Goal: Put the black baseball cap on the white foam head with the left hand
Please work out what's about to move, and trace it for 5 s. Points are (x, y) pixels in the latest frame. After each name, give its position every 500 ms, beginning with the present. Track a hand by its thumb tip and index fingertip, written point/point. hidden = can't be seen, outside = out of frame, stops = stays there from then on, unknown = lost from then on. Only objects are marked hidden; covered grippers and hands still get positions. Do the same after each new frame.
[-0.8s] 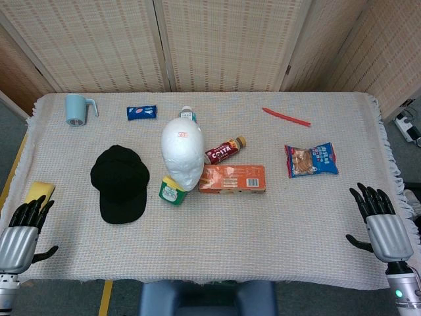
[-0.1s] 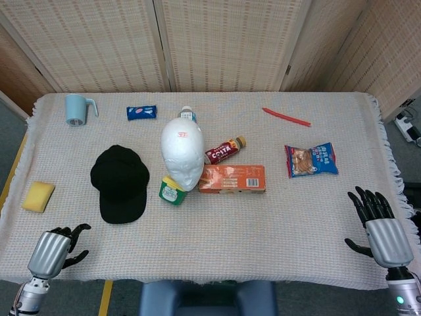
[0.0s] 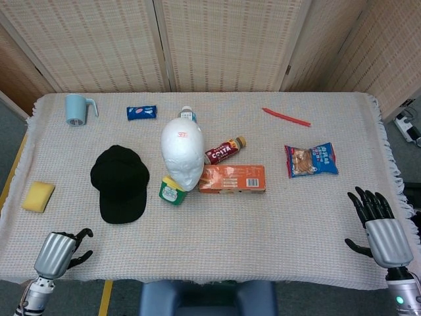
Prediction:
black baseball cap: (120, 183) (120, 183) (120, 183) (120, 183) (120, 180) (121, 175) (122, 169) (120, 161) (118, 156) (116, 142) (128, 107)
left robot hand: (92, 251)/(92, 236) (111, 247)/(111, 237) (117, 234)/(118, 224) (118, 225)/(120, 216) (118, 217)/(119, 209) (116, 209)/(116, 199) (111, 201)/(111, 193) (103, 190)/(101, 182) (97, 181)/(93, 173) (95, 156)/(90, 150) (101, 124)/(97, 117)

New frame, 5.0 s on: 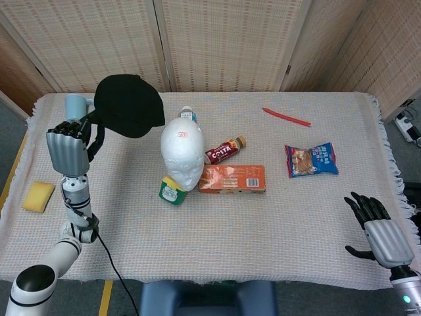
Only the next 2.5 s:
black baseball cap: (128, 107) (147, 109) (180, 117) (187, 132) (179, 153) (182, 153)
left robot hand: (101, 124)/(97, 117) (127, 134)/(123, 127) (156, 136)/(151, 129) (155, 149)/(152, 142) (151, 179)/(147, 173) (156, 187)/(148, 163)
right robot hand: (345, 247)/(345, 197) (348, 246)/(348, 196) (352, 244)/(354, 193) (354, 245)/(356, 193) stops

